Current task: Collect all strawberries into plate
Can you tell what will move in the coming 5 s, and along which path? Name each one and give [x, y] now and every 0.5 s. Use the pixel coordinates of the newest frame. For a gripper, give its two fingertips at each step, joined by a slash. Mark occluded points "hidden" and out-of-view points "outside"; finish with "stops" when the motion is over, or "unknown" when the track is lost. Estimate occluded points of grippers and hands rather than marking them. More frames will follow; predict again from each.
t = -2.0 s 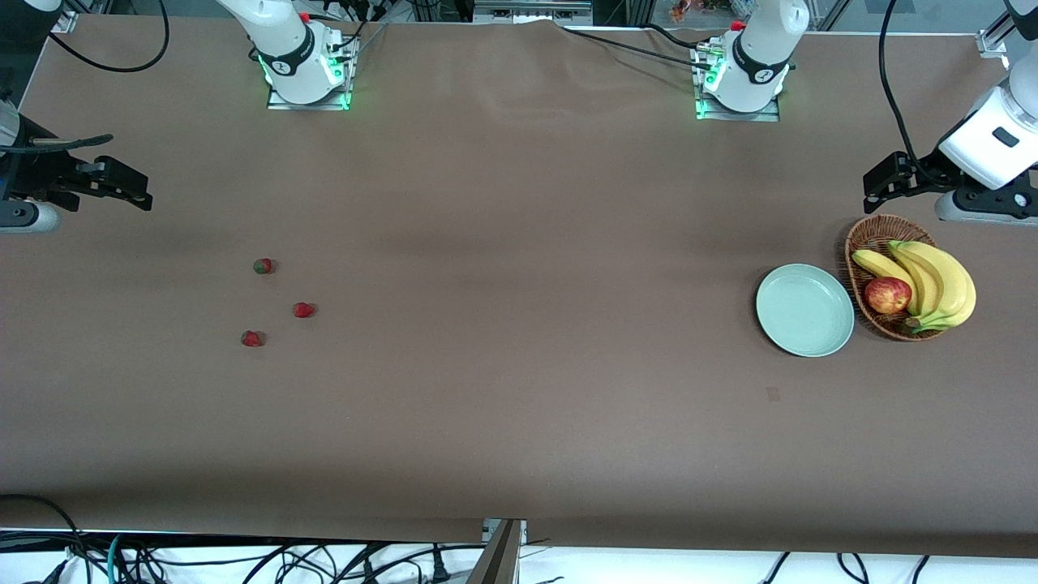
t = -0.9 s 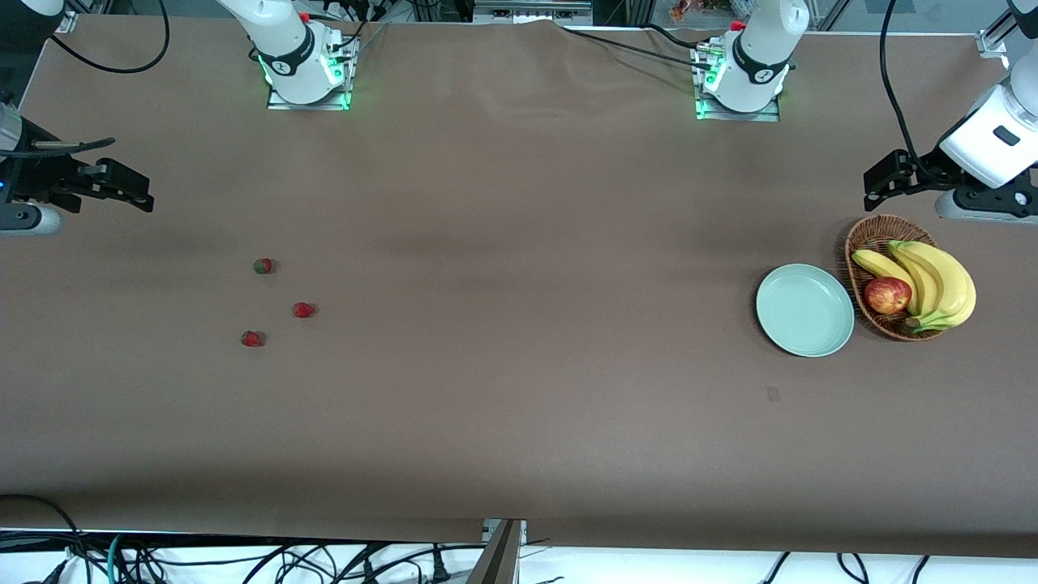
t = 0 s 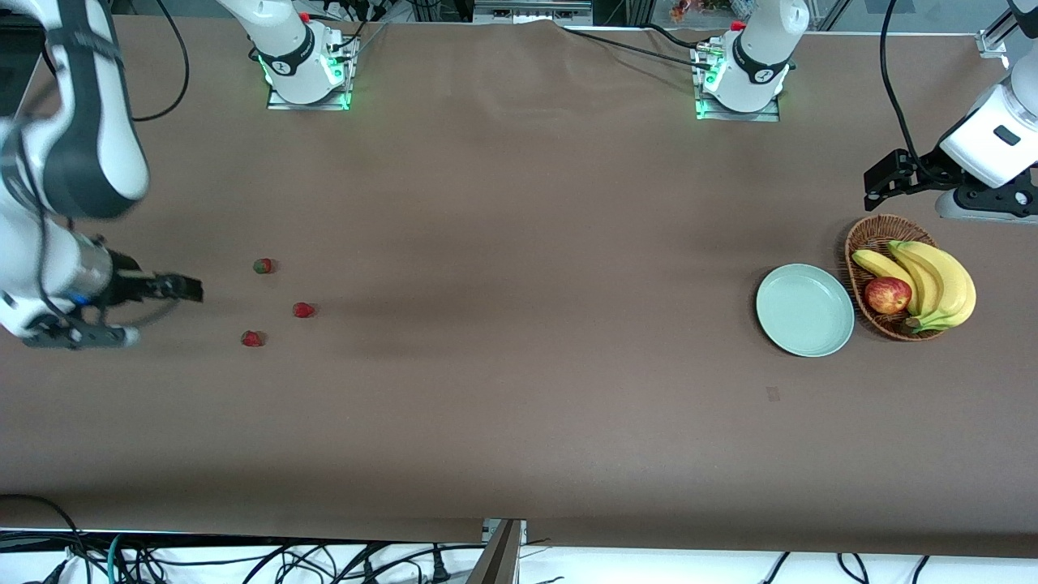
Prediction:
red strawberry: [251, 339] [255, 339] [253, 339] [252, 339] [251, 339] [265, 349] [283, 362] [364, 344] [468, 315] [571, 286] hidden
robot's right gripper: [146, 299]/[199, 299] [198, 336]/[244, 336] [231, 337]/[272, 334] [225, 340]/[266, 333] [232, 340]/[259, 335] [238, 339]/[252, 337] [253, 360]/[268, 357] [414, 335]/[429, 337] [550, 295]/[564, 299] [593, 273]/[607, 275] [606, 265]/[624, 268]

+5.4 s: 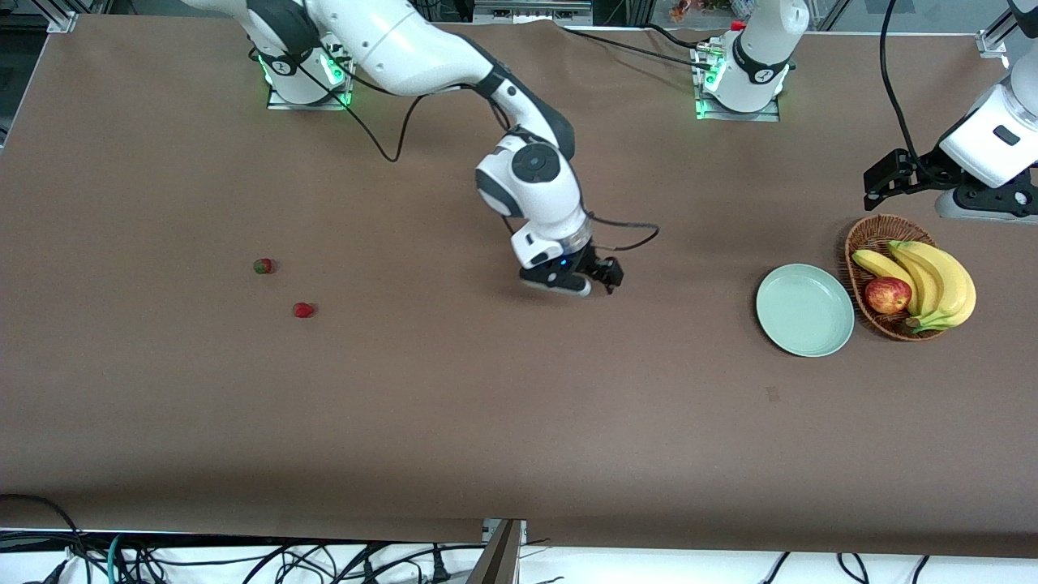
red strawberry: [302, 310] [302, 310] hidden [302, 310] hidden [303, 310] [308, 312] [325, 328] [430, 325] [544, 313] [588, 300]
robot's left gripper: [868, 206]/[936, 211] [862, 199]/[930, 205] [813, 180]/[869, 184] [682, 253]/[730, 244] [618, 269]/[657, 257] [597, 275]/[633, 263] [601, 282]/[629, 274] [606, 284]/[619, 280] [665, 292]/[679, 288] [792, 306]/[807, 306] [802, 312]/[819, 313]
robot's right gripper: [568, 284]/[608, 291] [452, 331]/[497, 336] [330, 350]/[377, 346] [272, 343]/[317, 335] [282, 316]/[324, 309] [286, 308]/[327, 301] [302, 305]/[314, 303] [314, 322]/[326, 320] [423, 321]/[435, 323] [537, 313]/[548, 315] [595, 288]/[607, 289]

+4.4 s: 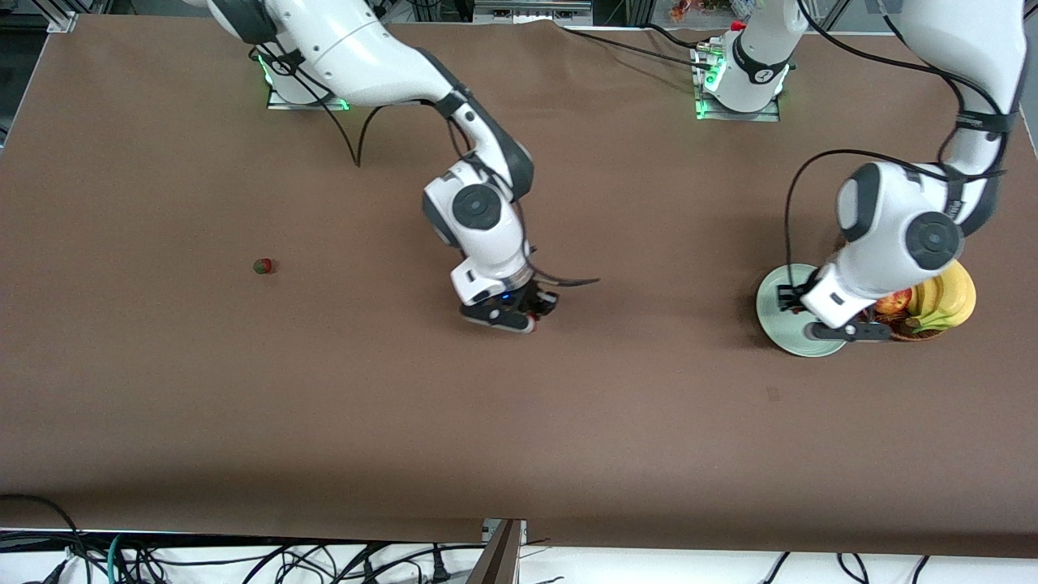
red strawberry: [537, 315] [588, 300] [592, 300] [597, 300] [600, 300] [600, 300] hidden hidden hidden hidden hidden
robot's left gripper: [781, 306]/[796, 306] [803, 312]/[818, 313] [799, 317]/[841, 321] [793, 310]/[838, 315] [678, 307]/[724, 307] [594, 316]/[632, 302] [586, 310]/[620, 294] [592, 301]/[606, 294] [623, 305]/[637, 299] [745, 311]/[762, 309] [793, 312]/[822, 311]
robot's right gripper: [524, 315]/[535, 318] [589, 290]/[600, 291] [610, 281]/[628, 283] [542, 305]/[585, 315] [404, 331]/[452, 336] [276, 343]/[323, 335] [228, 325]/[273, 314] [240, 292]/[281, 282] [244, 274]/[284, 265] [251, 269]/[279, 263] [259, 268]/[272, 265]

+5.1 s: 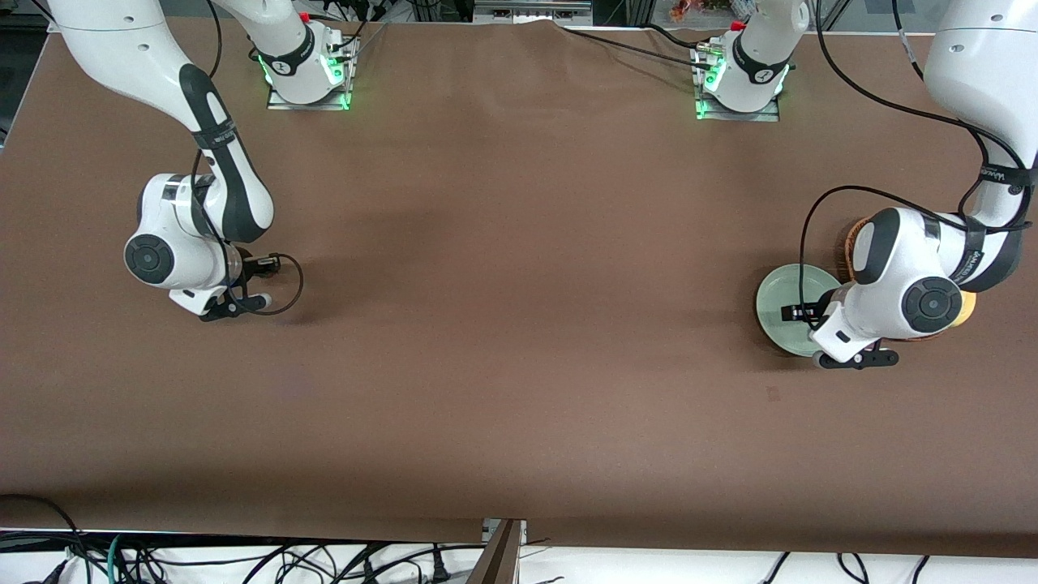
robot's left gripper: [790, 313]/[824, 311] [776, 316]/[822, 315] [774, 329]/[824, 330] [747, 327]/[796, 326] [704, 323]/[745, 316] [674, 324]/[712, 316] [645, 332]/[682, 323] [621, 340]/[655, 333] [613, 334]/[648, 327] [616, 334]/[635, 331] [618, 335]/[634, 332]
robot's right gripper: [258, 272]/[272, 269] [317, 314]/[332, 313] [467, 314]/[481, 317] [583, 296]/[595, 300] [598, 284]/[621, 289] [532, 316]/[575, 324] [377, 346]/[426, 346] [233, 346]/[289, 336] [137, 293]/[201, 284] [95, 229]/[161, 223] [63, 192]/[134, 188]

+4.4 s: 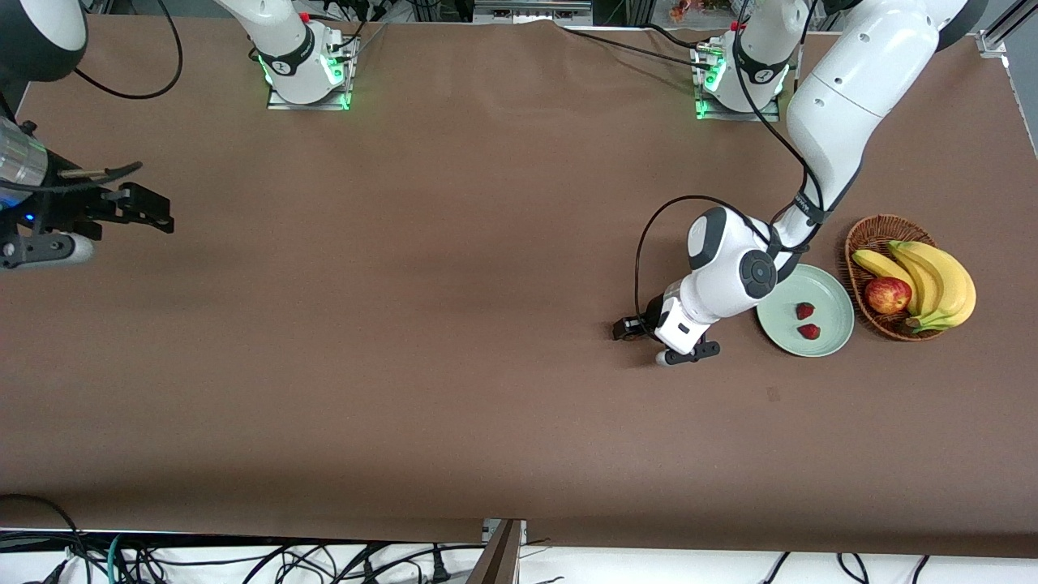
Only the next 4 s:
robot's left gripper: [615, 334]/[637, 330] [618, 335]/[634, 331] [658, 340]/[673, 338] [755, 317]/[771, 318] [793, 296]/[814, 298] [799, 304]/[840, 309] [886, 278]/[951, 290] [929, 257]/[1004, 266] [911, 245]/[981, 250]
robot's right gripper: [102, 233]/[167, 227] [62, 194]/[133, 190] [76, 188]/[145, 184] stops

